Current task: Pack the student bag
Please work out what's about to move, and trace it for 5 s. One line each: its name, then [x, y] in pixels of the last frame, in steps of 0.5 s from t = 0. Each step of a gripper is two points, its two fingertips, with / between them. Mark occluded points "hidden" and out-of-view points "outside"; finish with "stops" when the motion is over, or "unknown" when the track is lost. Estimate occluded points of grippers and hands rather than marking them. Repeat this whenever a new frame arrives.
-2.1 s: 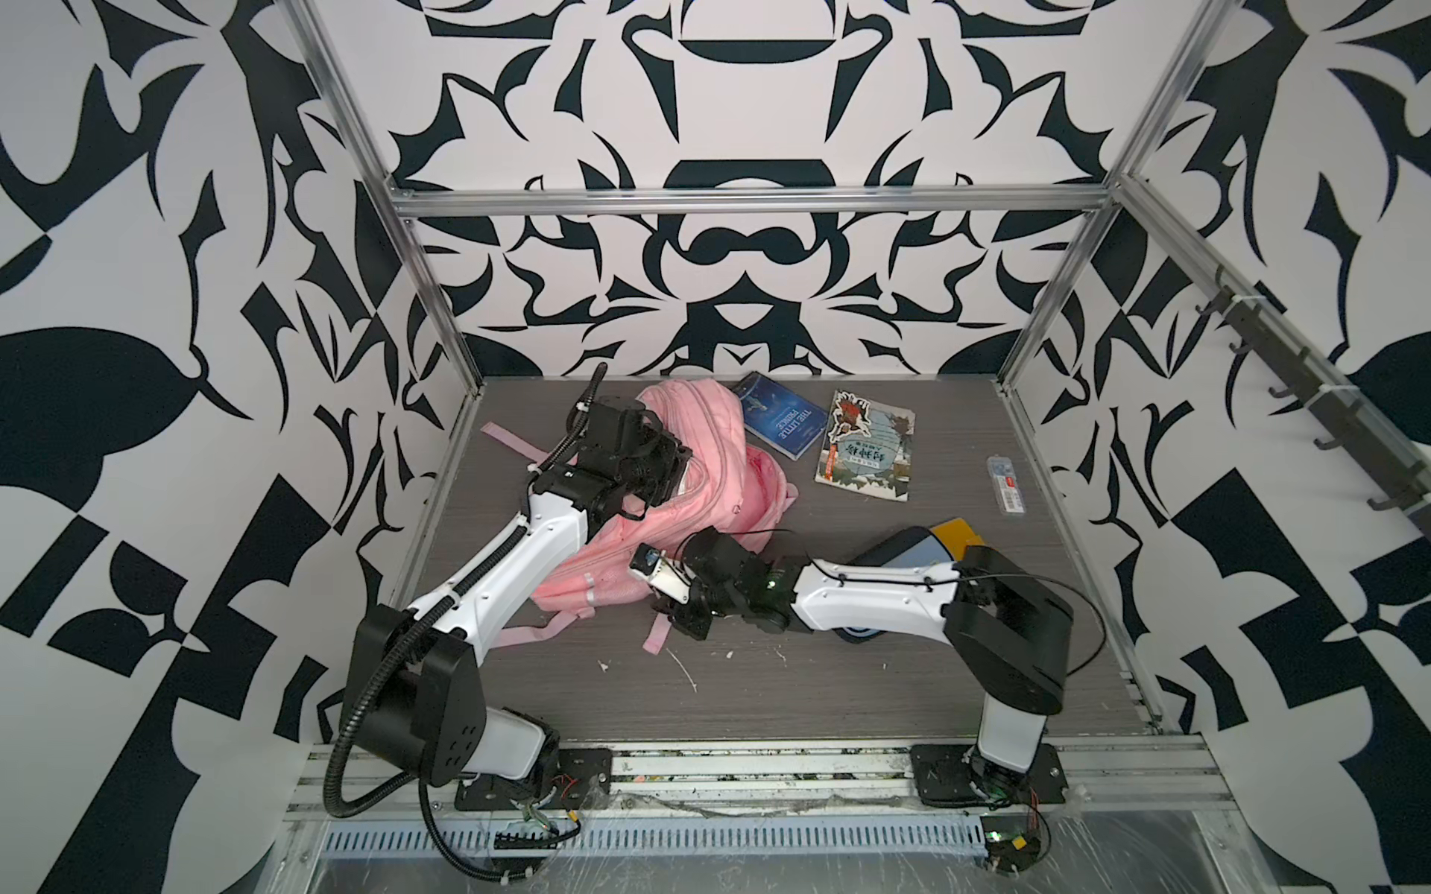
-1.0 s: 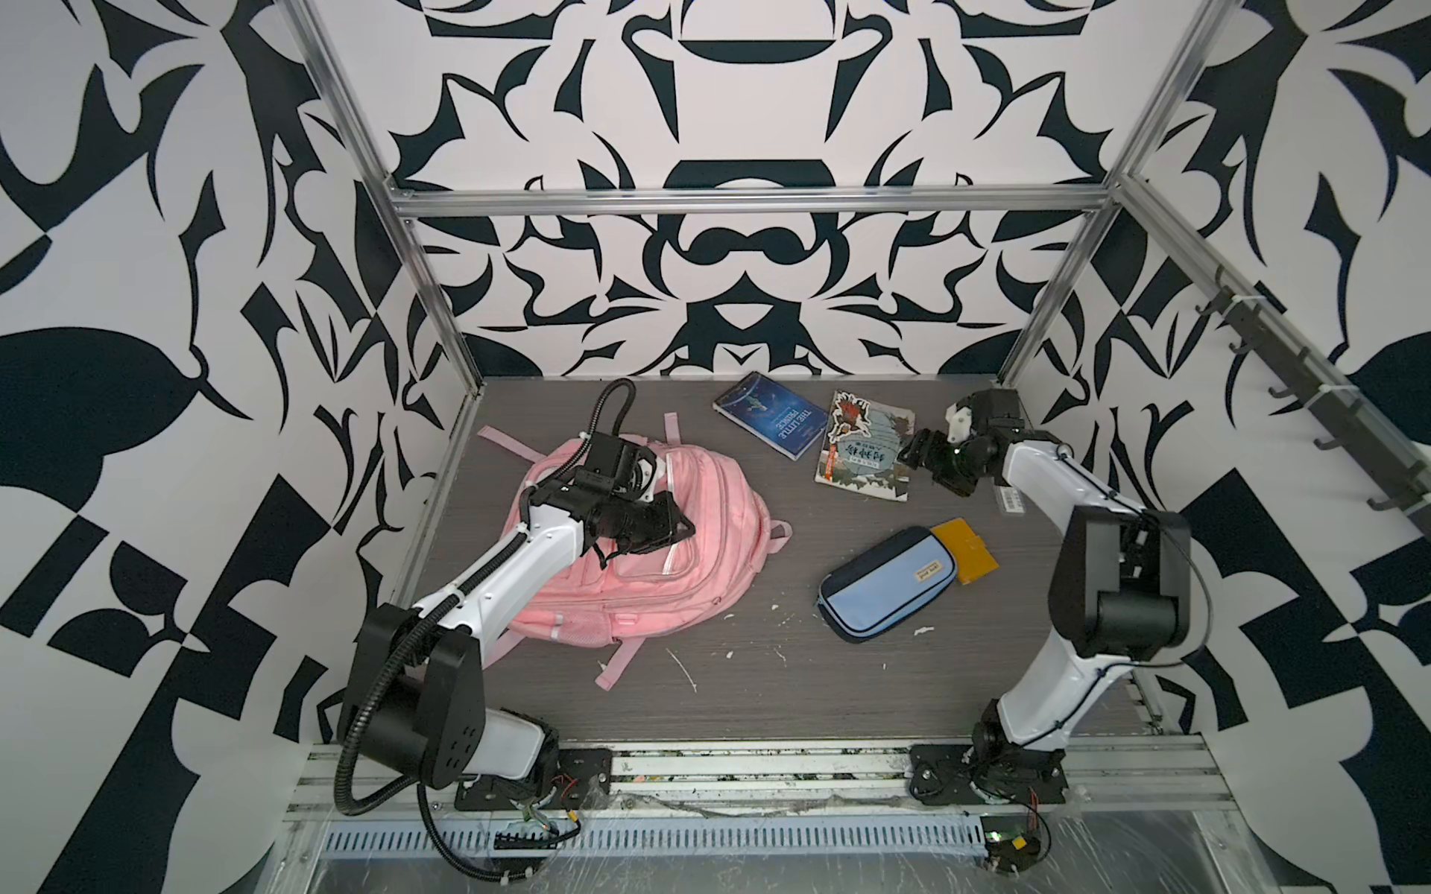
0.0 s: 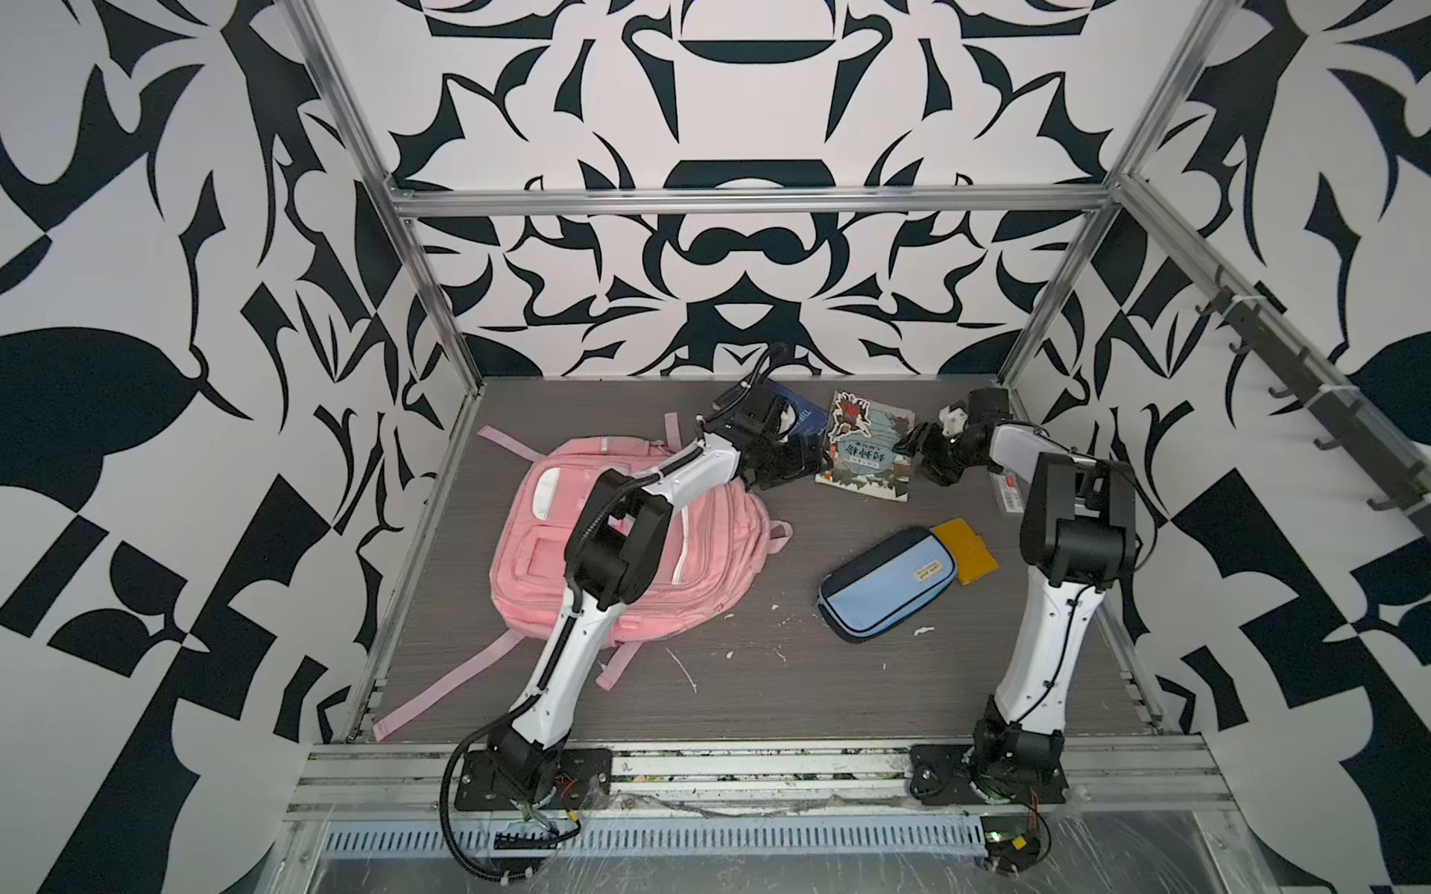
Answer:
illustrated picture book: [865, 447] [864, 447] [862, 447] [836, 441] [771, 453] [734, 492] [742, 508] [749, 519] [742, 514] [722, 489] [716, 460]
robot's left gripper: [793, 475]/[830, 462] [821, 463]/[840, 453] [836, 476]/[841, 474] [794, 482]/[826, 464] [698, 410]/[729, 415] [679, 418]/[715, 439] [693, 456]/[726, 479] [712, 476]/[722, 483] [716, 503]/[717, 504] [678, 462]/[679, 462] [674, 437]/[675, 436]
robot's right gripper: [892, 449]/[913, 468] [884, 449]/[903, 467] [877, 467]/[885, 476] [873, 443]/[874, 443] [800, 448]/[801, 447] [792, 502]/[792, 501] [797, 519]/[797, 518] [797, 523]/[797, 521] [804, 512]/[809, 499] [806, 449]/[837, 431] [819, 447]/[845, 447]

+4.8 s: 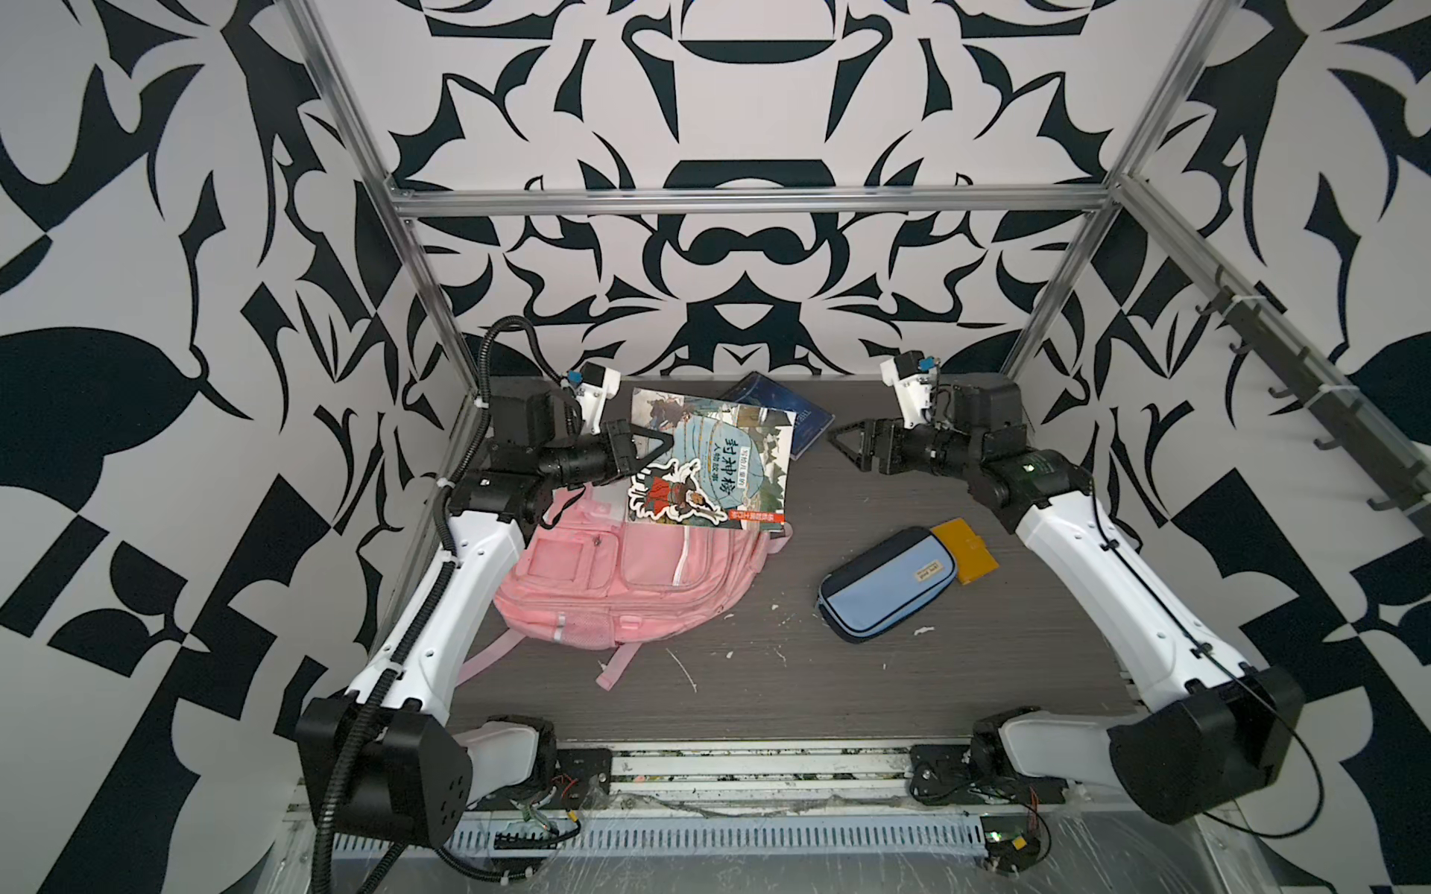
illustrated picture book: [711, 460] [724, 458] [734, 460] [745, 463] [809, 466] [874, 469] [873, 474] [873, 478] [874, 485] stops
robot's left gripper: [671, 442]/[672, 441] [680, 439]/[681, 438] [684, 435]/[685, 435] [672, 457]/[687, 441] [691, 526]/[731, 523] [698, 518]/[724, 525] [706, 524]/[712, 526] [714, 519]/[716, 520] [703, 509]/[706, 510] [694, 494]/[696, 494] [672, 477]/[674, 477]
robot's right gripper: [827, 436]/[858, 432] [806, 449]/[824, 451] [790, 454]/[794, 451] [803, 455]/[803, 455] [898, 452]/[900, 452] [907, 466]/[908, 467] [904, 471]/[905, 471] [904, 476]/[905, 476] [905, 482]/[906, 482] stops

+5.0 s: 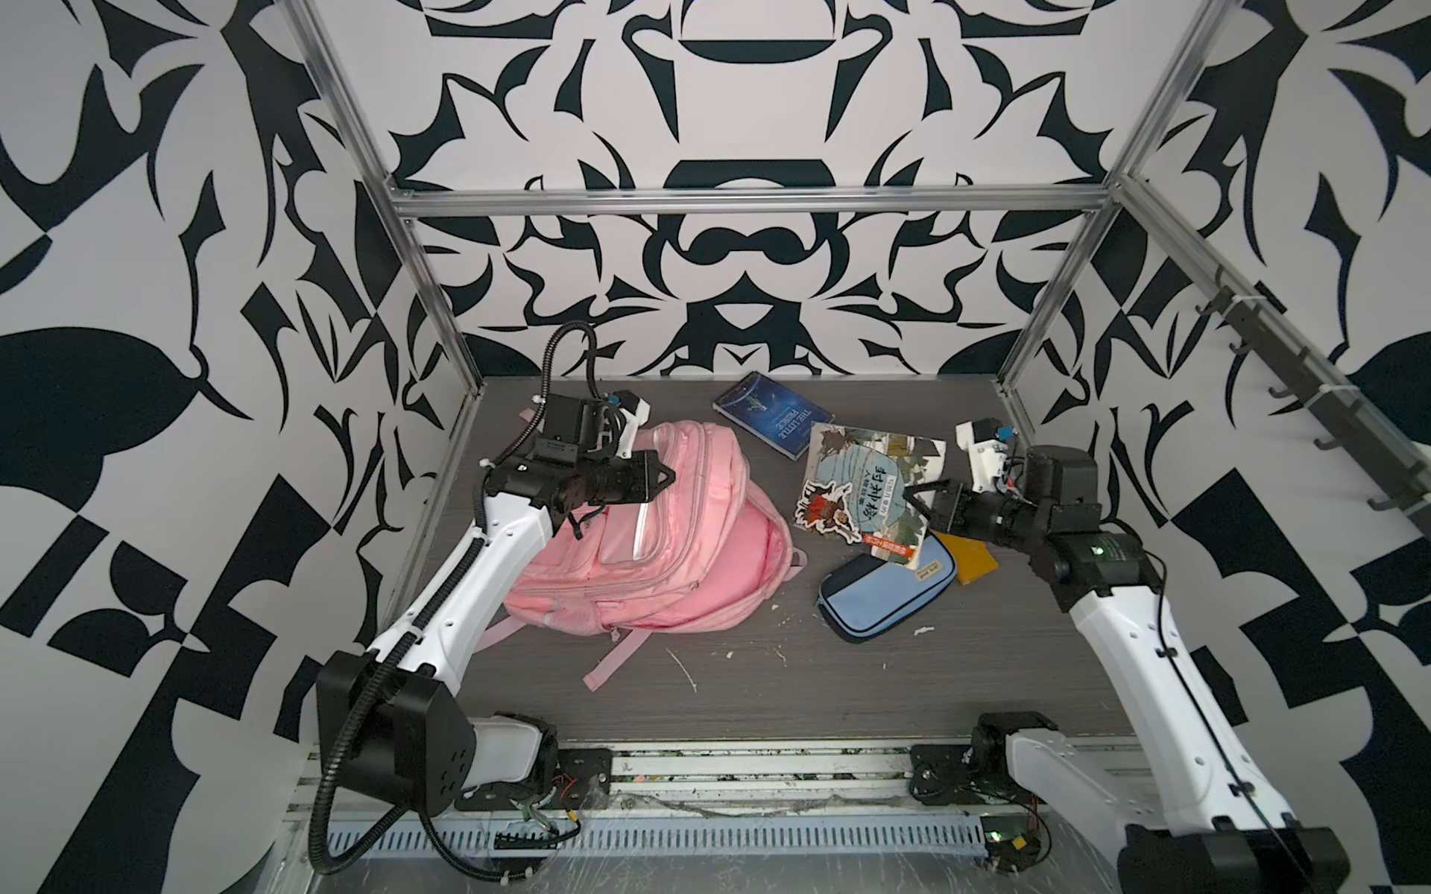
pink backpack: [651, 532] [673, 525] [675, 527] [678, 530] [680, 532] [681, 533] [680, 533] [664, 530] [644, 538] stops
illustrated picture book: [870, 492] [818, 496] [733, 514] [715, 511] [704, 510] hidden hidden hidden hidden hidden hidden
robot's left gripper: [672, 477]/[674, 477] [687, 463]/[689, 463] [693, 465]/[694, 464] [689, 469]/[691, 469] [687, 469]/[689, 469] [689, 470]/[690, 469] [687, 470]/[688, 470] [682, 470]/[684, 470] [685, 497]/[690, 496] [669, 457]/[713, 450] [733, 444]/[768, 424]
robot's right gripper: [905, 491]/[906, 492] [852, 494]/[853, 495] [771, 515]/[772, 516] [746, 496]/[747, 497] [734, 488]/[735, 488] [715, 528]/[716, 529] [701, 523]/[719, 533] [734, 505]/[768, 519] [825, 432]/[860, 448] [825, 403]/[858, 411] [817, 402]/[845, 409]

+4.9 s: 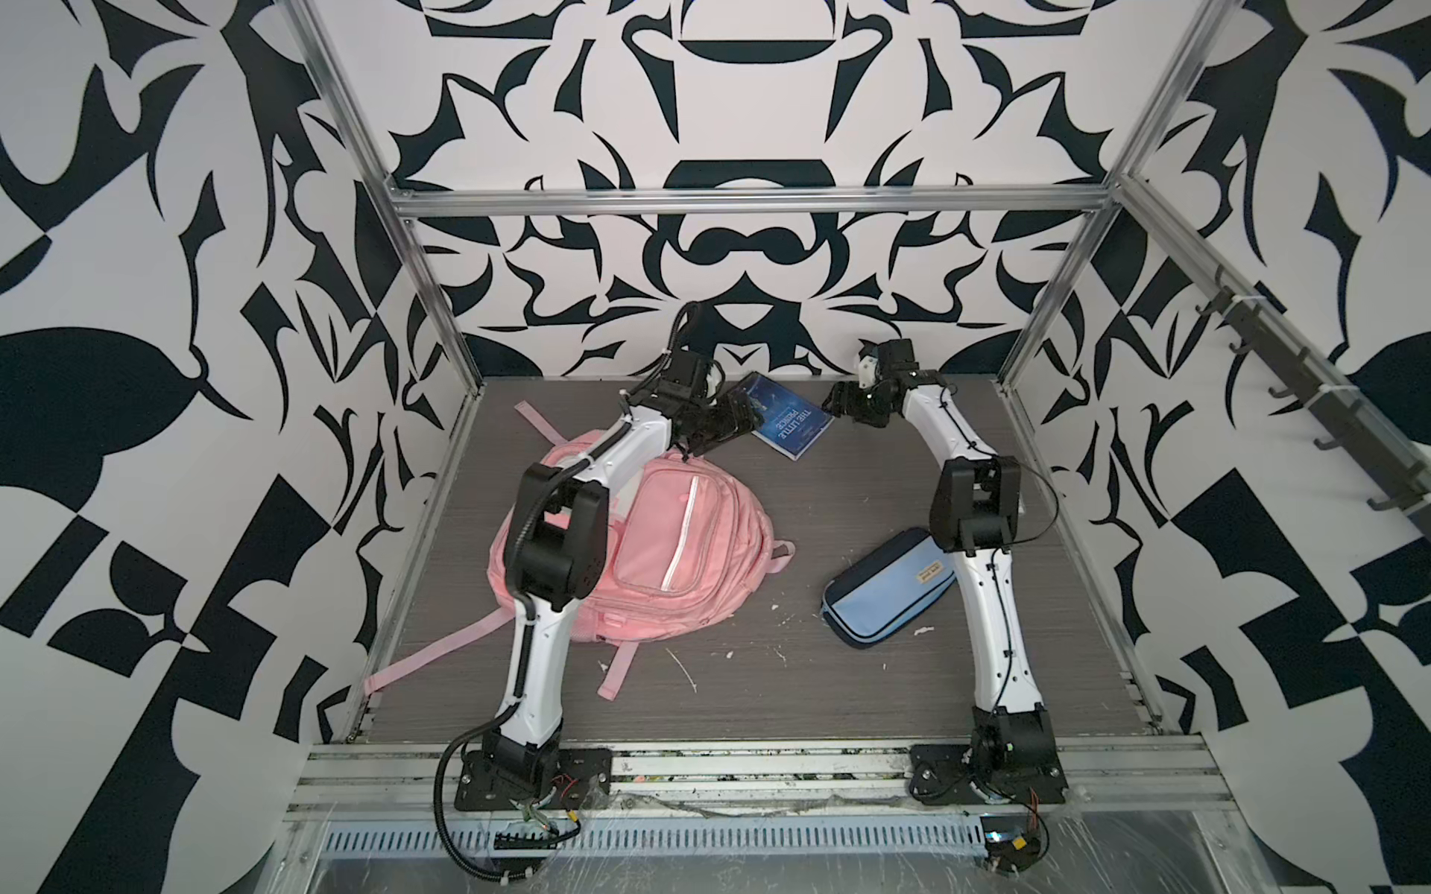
blue book: [774, 413] [776, 413] [776, 412] [777, 411] [781, 420] [785, 417] [787, 392] [790, 395] [795, 416] [811, 416] [810, 446]
robot's left gripper: [725, 438]/[762, 420] [737, 451]/[766, 425] [746, 437]/[768, 409] [751, 421]/[763, 401] [760, 418]/[761, 416] [761, 421]/[762, 418] [745, 382]/[745, 379] [776, 409]/[777, 405] [773, 431]/[774, 428] [769, 463]/[781, 435] [696, 450]/[726, 432]
robot's right gripper: [819, 405]/[848, 412] [811, 393]/[832, 403] [801, 408]/[812, 415] [808, 424]/[812, 426] [810, 438]/[813, 440] [809, 414]/[828, 432] [814, 422]/[832, 450] [800, 430]/[812, 456] [795, 436]/[801, 453] [805, 441]/[817, 453] [826, 466]/[844, 466]

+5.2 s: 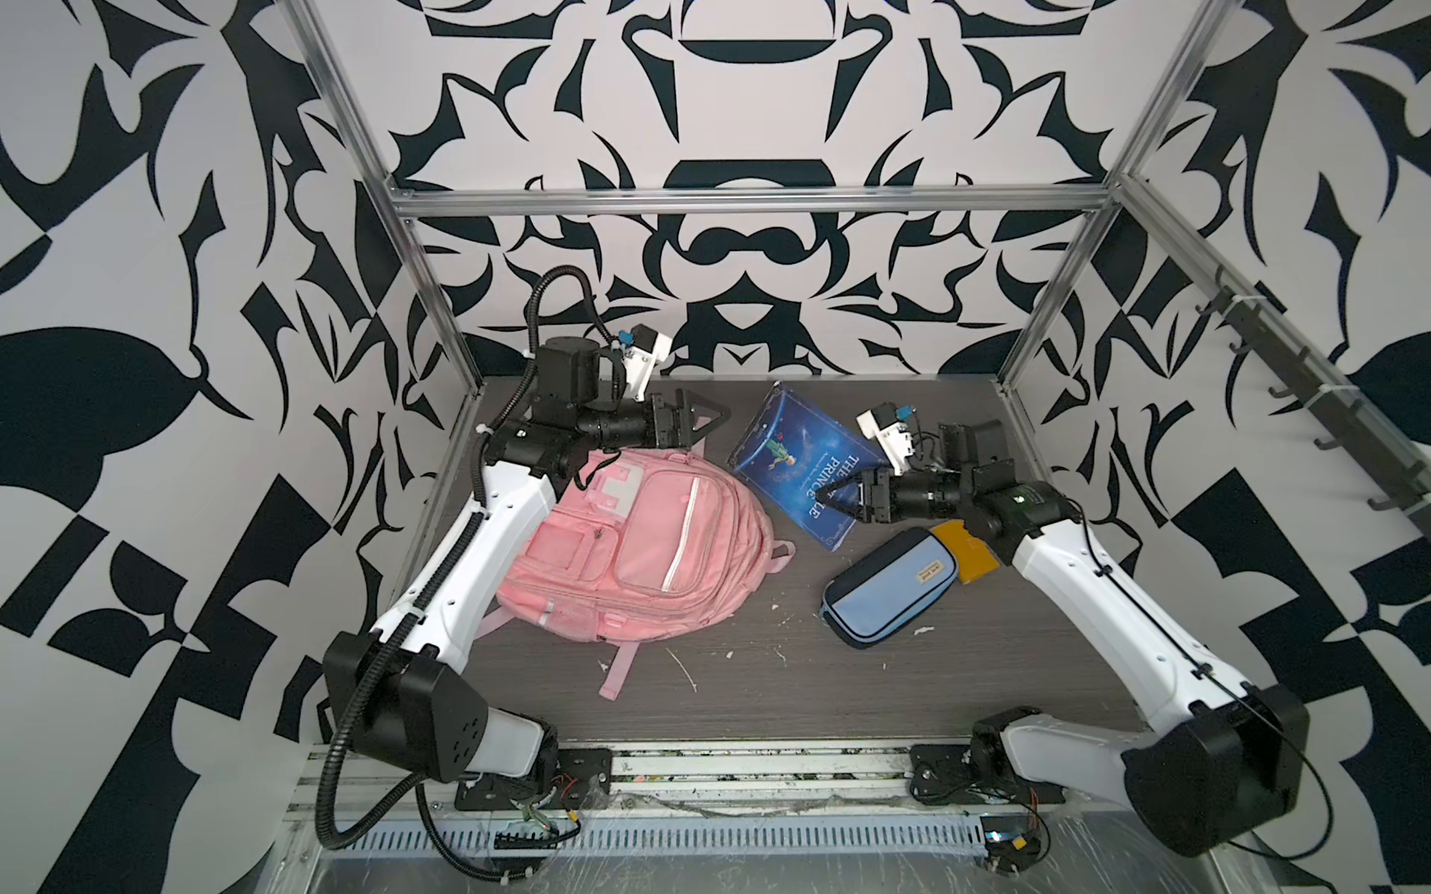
pink backpack: [633, 536] [633, 536] [633, 536] [633, 536] [633, 536] [633, 536] [633, 536] [638, 532] [665, 512] [711, 512] [713, 510]
blue book: [803, 467] [793, 467] [790, 471] [795, 470] [803, 468] [828, 475] [870, 492] [866, 490] [844, 483] [756, 512] hidden
robot's left gripper: [696, 419]/[730, 415] [729, 438]/[750, 438] [750, 454]/[751, 454] [742, 458]/[743, 457] [740, 446]/[741, 445] [708, 479]/[748, 481] [693, 530]/[718, 537] [702, 526]/[704, 527] [681, 456]/[683, 455] [711, 449]/[712, 448] [718, 446]/[719, 445]
robot's right gripper: [818, 493]/[832, 492] [818, 500]/[824, 496] [817, 497]/[824, 493] [824, 475]/[838, 476] [831, 462]/[832, 463] [887, 478]/[889, 479] [901, 498]/[904, 499] [900, 499]/[903, 500] [876, 487]/[878, 489] [778, 515]/[780, 517] [730, 499]/[732, 501]

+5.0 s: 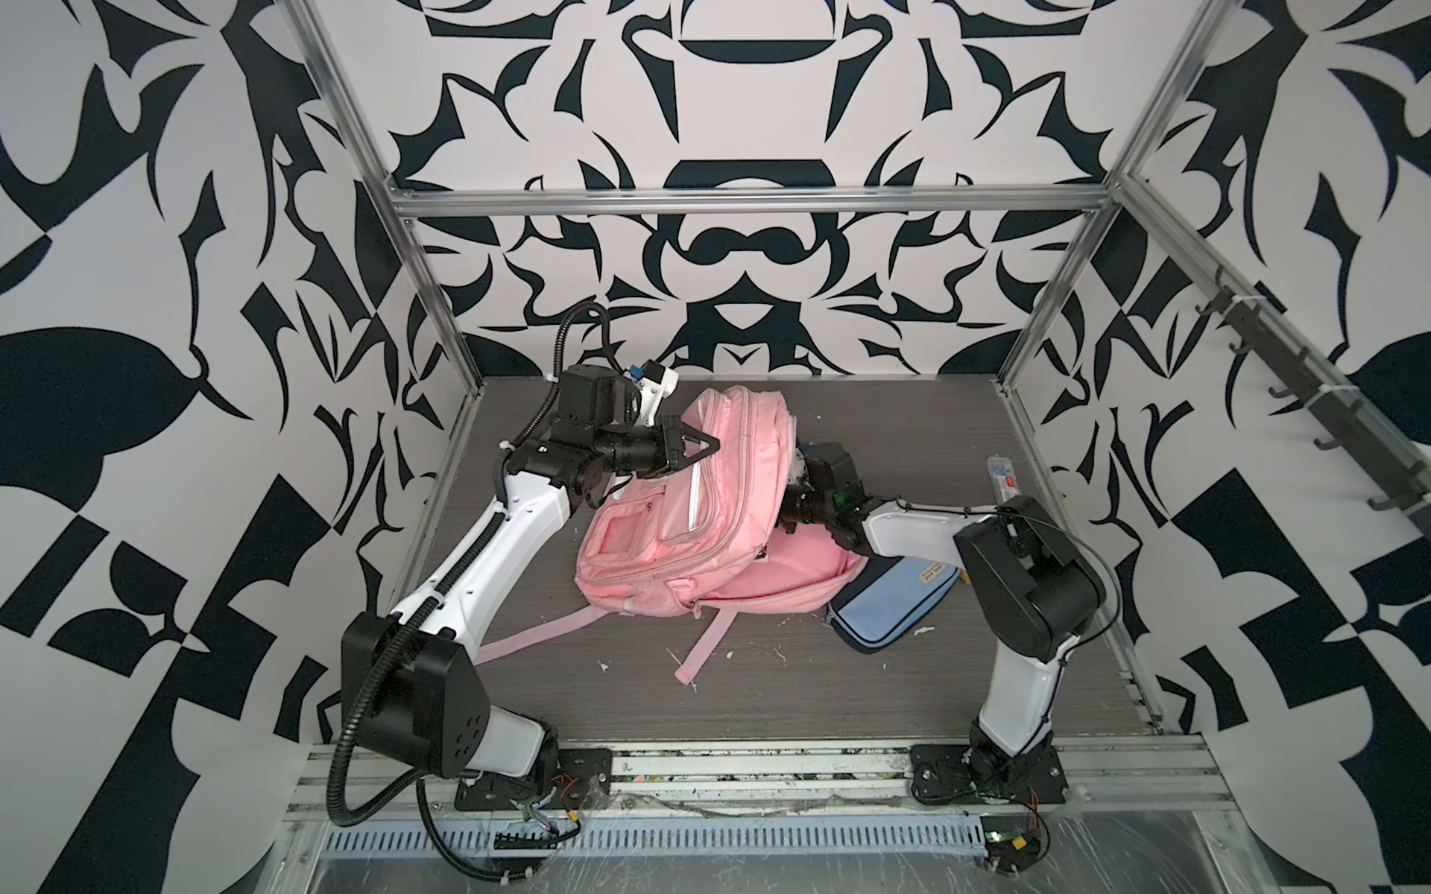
pink backpack: [713, 510] [715, 510] [680, 519] [677, 516] [675, 516] [675, 512] [680, 507] [704, 492] [732, 479] [752, 470] [758, 467]
robot's left gripper: [718, 446]/[719, 445] [713, 447]/[715, 446] [704, 467]/[724, 460] [633, 576]/[676, 556] [617, 634]/[647, 595] [623, 614]/[639, 584] [637, 589]/[638, 588] [666, 545]/[667, 544] [702, 521]/[703, 519] [713, 514]/[714, 512] [733, 496]/[733, 494]
robot's right gripper: [730, 499]/[732, 501] [732, 478]/[763, 494] [803, 494]/[846, 501] [761, 563]/[805, 548] [743, 555]/[786, 537] [748, 549]/[791, 531] [757, 572]/[799, 547] [746, 605]/[773, 575] [728, 573]/[753, 551] [728, 549]/[754, 532] [730, 525]/[758, 511]

